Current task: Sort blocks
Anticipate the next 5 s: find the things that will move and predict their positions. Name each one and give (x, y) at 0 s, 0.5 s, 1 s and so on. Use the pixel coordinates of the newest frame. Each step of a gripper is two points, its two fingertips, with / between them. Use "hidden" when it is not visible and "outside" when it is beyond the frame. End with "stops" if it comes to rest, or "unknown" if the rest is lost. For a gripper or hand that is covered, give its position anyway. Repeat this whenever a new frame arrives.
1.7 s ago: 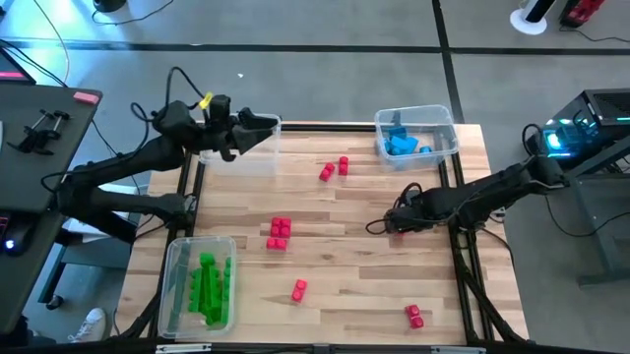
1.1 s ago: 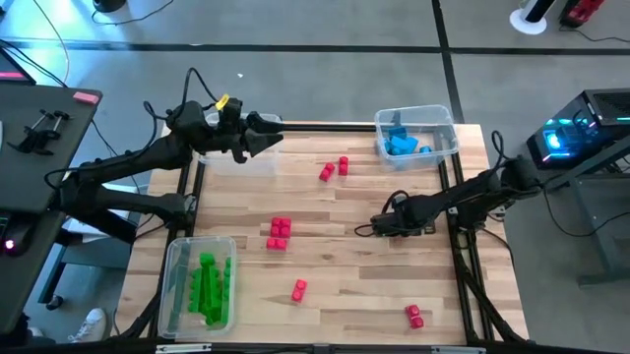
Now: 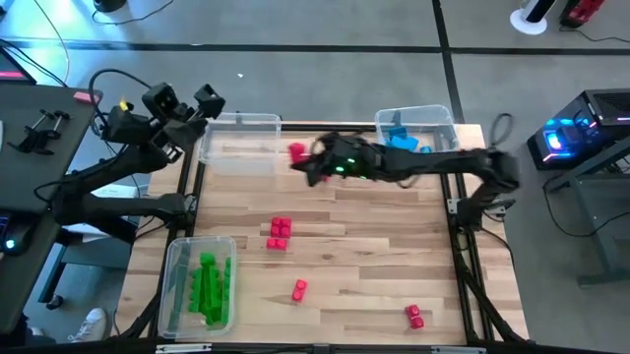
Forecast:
red block: (297, 153) (271, 154) (244, 154) (239, 153) stops
robot's left gripper: (225, 101)/(208, 119) (227, 101)/(210, 117) (227, 102)/(209, 117) (232, 103)/(215, 119) (237, 106)/(221, 120) stops
robot's right gripper: (301, 160)/(301, 160) (252, 145)/(252, 145) (250, 137)/(259, 132) (315, 133)/(326, 125) (343, 163)/(353, 158) (304, 204)/(309, 193) (289, 234)/(284, 221) (284, 233)/(279, 221) (307, 231)/(304, 220) (296, 229)/(291, 217) (294, 233)/(286, 223)

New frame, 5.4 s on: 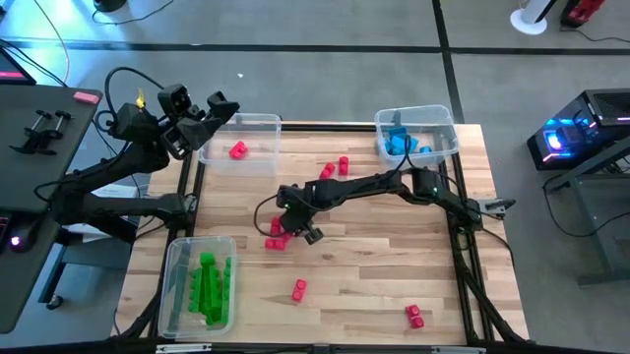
red block: (288, 233) (274, 178) (262, 156) (253, 156) (244, 156) hidden (240, 155) (240, 155) (240, 155) (240, 155) hidden
red block: (276, 227) (276, 227) (276, 227) (276, 227) (276, 227) (276, 227) (276, 227) (276, 227) (274, 227) (267, 227) (287, 191)
robot's left gripper: (238, 106)/(222, 120) (237, 103)/(224, 121) (237, 100)/(225, 118) (239, 101)/(226, 118) (270, 123)/(262, 133) (288, 168)/(296, 175) (269, 203)/(284, 208) (263, 219)/(279, 222) (266, 223)/(281, 225) (261, 222)/(275, 224) (290, 205)/(294, 207)
robot's right gripper: (292, 230)/(290, 227) (285, 193)/(285, 193) (264, 138)/(264, 138) (264, 135)/(270, 126) (342, 139)/(346, 128) (380, 195)/(385, 189) (376, 207)/(381, 202) (376, 203)/(381, 198) (376, 201)/(381, 196) stops

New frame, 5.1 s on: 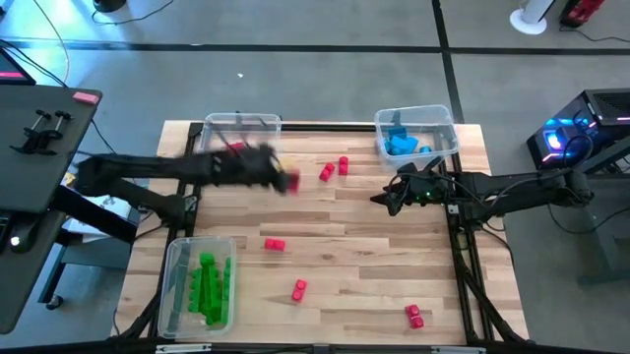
red block: (292, 182) (269, 172) (250, 164) (250, 164) (250, 164) (250, 164) (250, 164) (250, 164) (257, 164) (263, 164) (265, 164)
red block: (327, 172) (327, 172) (327, 172) (327, 172) (327, 172) (330, 169) (324, 136) (256, 134) (255, 143) (255, 152) (255, 153)
robot's left gripper: (293, 177)/(297, 179) (238, 133)/(247, 137) (279, 109)/(290, 116) (320, 150)/(329, 159) (320, 169)/(330, 177) (321, 173)/(329, 180) (318, 142)/(321, 146) (248, 136)/(254, 139) (240, 136)/(252, 142) (269, 200)/(271, 215) (279, 232)/(274, 248)
robot's right gripper: (376, 195)/(382, 190) (375, 193)/(381, 189) (367, 189)/(371, 185) (366, 177)/(365, 172) (365, 180)/(365, 175) (364, 181)/(364, 177) (364, 182)/(365, 177) (364, 178)/(366, 173) (364, 178)/(366, 173) (364, 182)/(366, 177) (364, 185)/(366, 180)

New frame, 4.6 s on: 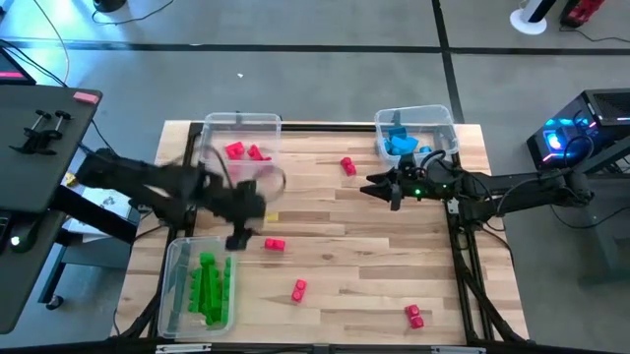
red block: (276, 244) (276, 244) (277, 244) (281, 244) hidden hidden hidden hidden hidden (245, 150) (245, 150)
robot's left gripper: (264, 214)/(262, 231) (282, 235)/(277, 251) (281, 236)/(277, 251) (290, 232)/(289, 237) (272, 122)/(277, 132) (262, 111)/(270, 117) (295, 127)/(298, 135) (258, 138)/(255, 150) (244, 136)/(242, 147) (257, 139)/(257, 150) (257, 141)/(256, 152)
robot's right gripper: (364, 184)/(366, 179) (364, 185)/(366, 180) (364, 188)/(366, 183) (364, 189)/(366, 183) (364, 188)/(366, 183) (364, 178)/(366, 174) (342, 174)/(348, 170) (348, 171)/(356, 168) (336, 169)/(342, 165) (347, 154)/(348, 153) (357, 152)/(357, 152)

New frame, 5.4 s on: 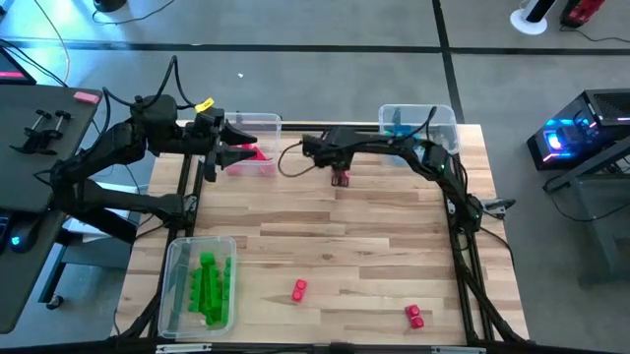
red block: (344, 172) (328, 201) (326, 211) (326, 212) (326, 213) (321, 207) (316, 202) (311, 196) (282, 159) hidden hidden
robot's left gripper: (257, 141)/(256, 152) (256, 145)/(256, 156) (256, 146)/(256, 157) (256, 146)/(256, 157) (257, 143)/(257, 155) (257, 144)/(257, 156) (262, 144)/(262, 156) (266, 120)/(264, 133) (277, 128)/(274, 141) (284, 132)/(282, 145) (283, 135)/(280, 148)
robot's right gripper: (343, 163)/(343, 163) (331, 189)/(331, 189) (336, 199)/(336, 199) (346, 211)/(346, 211) (328, 209)/(331, 208) (325, 207)/(334, 206) (326, 212)/(334, 211) (319, 191)/(320, 190) (276, 145)/(276, 145) (259, 138)/(262, 137) (263, 128)/(270, 123)

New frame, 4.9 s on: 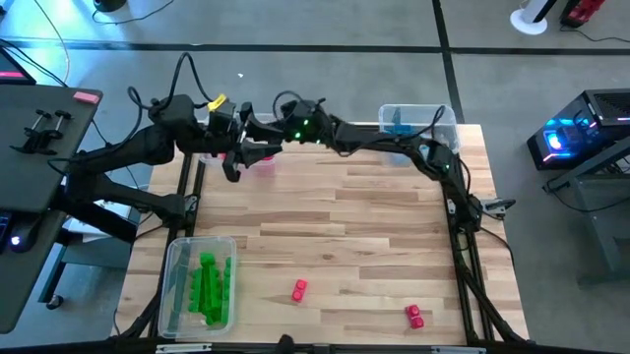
red block: (414, 317) (414, 317) (414, 317) (414, 317) (414, 317) (410, 310) (367, 255) (300, 171) (256, 138) hidden (270, 145)
robot's left gripper: (284, 134)/(281, 147) (280, 135)/(277, 148) (307, 146)/(306, 158) (325, 161)/(323, 173) (324, 157)/(322, 169) (323, 151)/(320, 162) (238, 102)/(228, 118) (224, 111)/(213, 127) (225, 112)/(213, 127) (225, 112)/(214, 127) (230, 116)/(219, 131)
robot's right gripper: (258, 130)/(265, 126) (317, 166)/(322, 157) (378, 243)/(386, 237) (409, 303)/(421, 296) (416, 322)/(429, 317) (413, 315)/(420, 312) (387, 249)/(387, 249) (303, 171)/(303, 171) (257, 137)/(257, 137) (253, 130)/(260, 127) (299, 172)/(303, 161)

